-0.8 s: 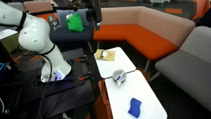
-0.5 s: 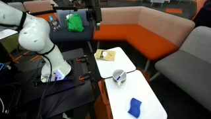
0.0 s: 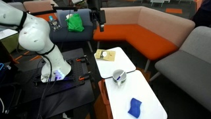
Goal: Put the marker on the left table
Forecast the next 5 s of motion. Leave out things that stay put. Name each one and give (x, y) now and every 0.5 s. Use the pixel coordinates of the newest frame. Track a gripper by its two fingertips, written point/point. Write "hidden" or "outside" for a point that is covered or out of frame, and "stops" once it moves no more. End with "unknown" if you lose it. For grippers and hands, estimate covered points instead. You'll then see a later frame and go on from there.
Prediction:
white marker with blue cap: (121, 75) (121, 75) (121, 75) (121, 75) (121, 75) (121, 75) (121, 75) (120, 75) (119, 74) (117, 63) (117, 53)
gripper: (103, 31)/(96, 29) (116, 49)/(109, 43) (117, 59)/(112, 52) (120, 69)/(116, 61) (120, 74)/(117, 68) (121, 77)/(118, 71) (121, 76)/(119, 72) (119, 77)/(118, 75) (119, 75)/(119, 74) (115, 66)/(115, 65) (118, 53)/(117, 52)

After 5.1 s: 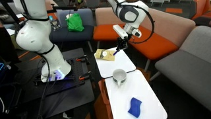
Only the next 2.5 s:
white marker with blue cap: (118, 51) (117, 53) (117, 58) (117, 61) stops
gripper: (118, 52)/(117, 51) (117, 54)/(117, 53) (117, 58)/(116, 57) (117, 60)/(116, 58) (126, 55)/(122, 50) unknown

